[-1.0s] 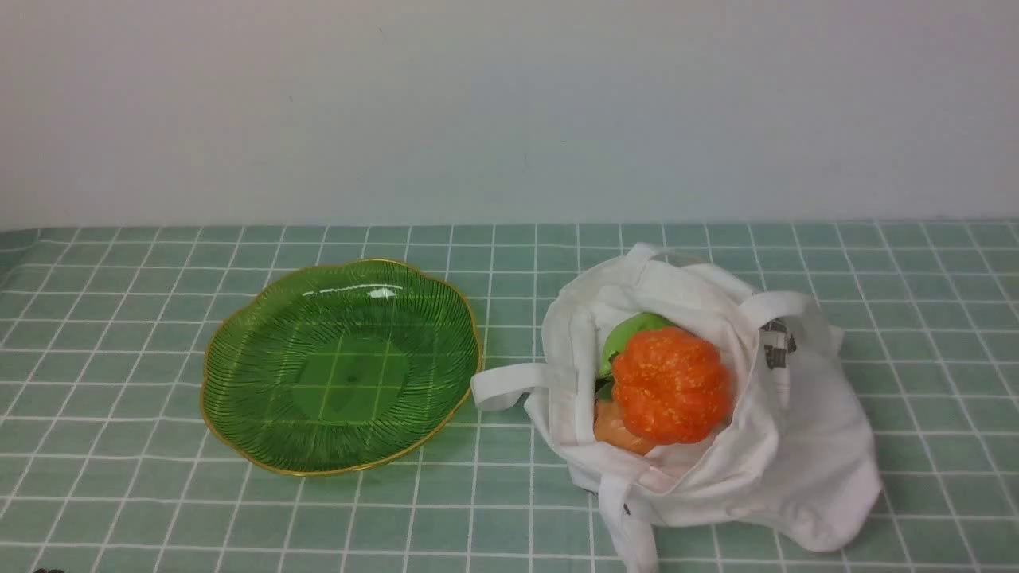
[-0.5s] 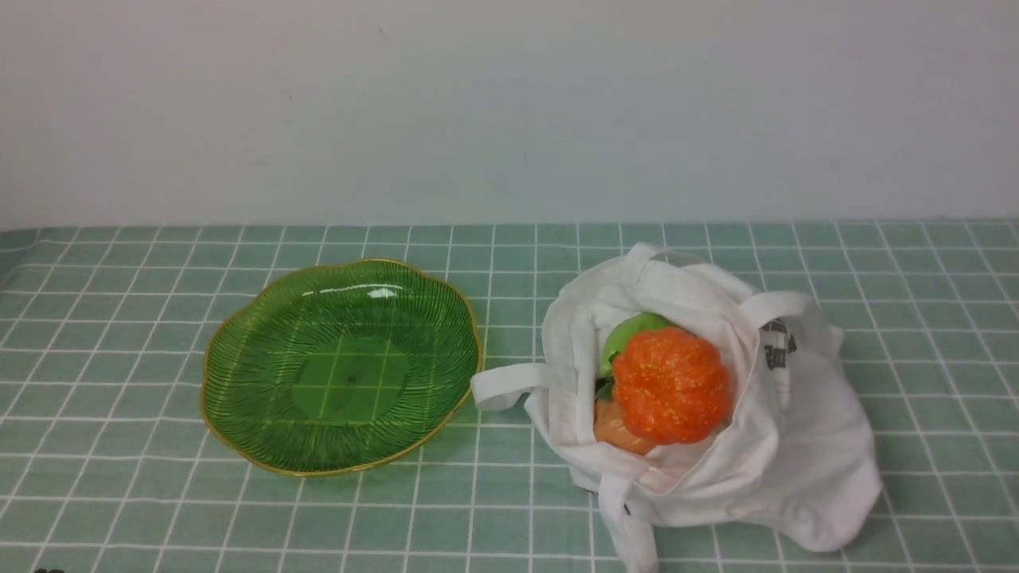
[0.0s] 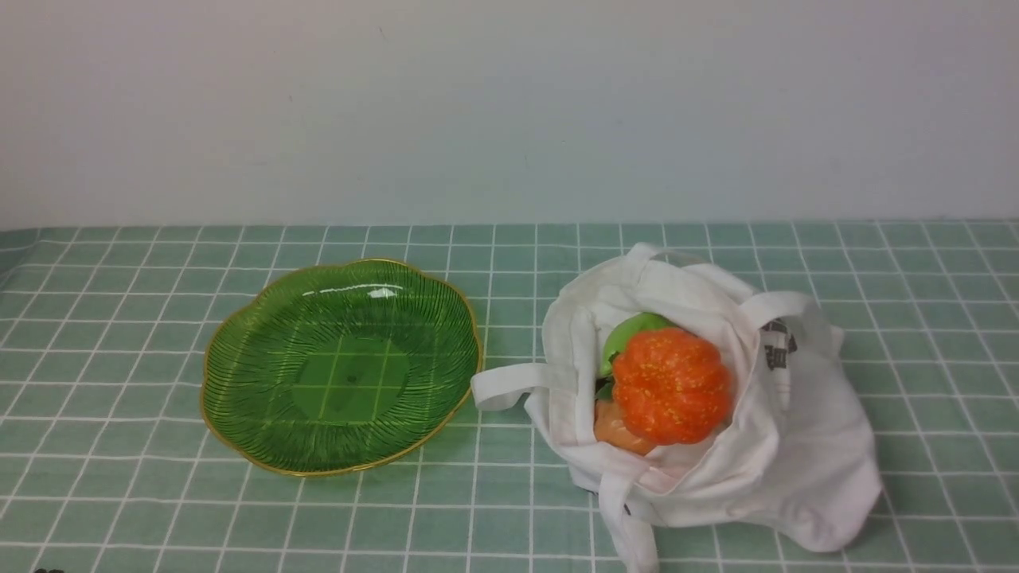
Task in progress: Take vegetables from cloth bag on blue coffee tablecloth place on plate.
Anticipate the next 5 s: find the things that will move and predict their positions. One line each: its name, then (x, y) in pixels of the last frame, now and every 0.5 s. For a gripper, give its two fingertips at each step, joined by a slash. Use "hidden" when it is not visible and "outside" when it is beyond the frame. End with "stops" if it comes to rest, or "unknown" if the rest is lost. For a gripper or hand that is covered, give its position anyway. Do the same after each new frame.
orange pumpkin: (672, 385) (672, 385) (672, 385) (672, 385) (672, 388) (620, 365) (490, 300) (347, 322) (371, 401) (369, 377) (376, 393)
robot's right gripper: outside outside outside (730, 295)/(735, 292) (644, 391)/(706, 330) (655, 367)/(703, 329) (520, 262)/(574, 238) (337, 308)/(383, 286) (345, 378)/(396, 355) (433, 228)/(466, 207) outside

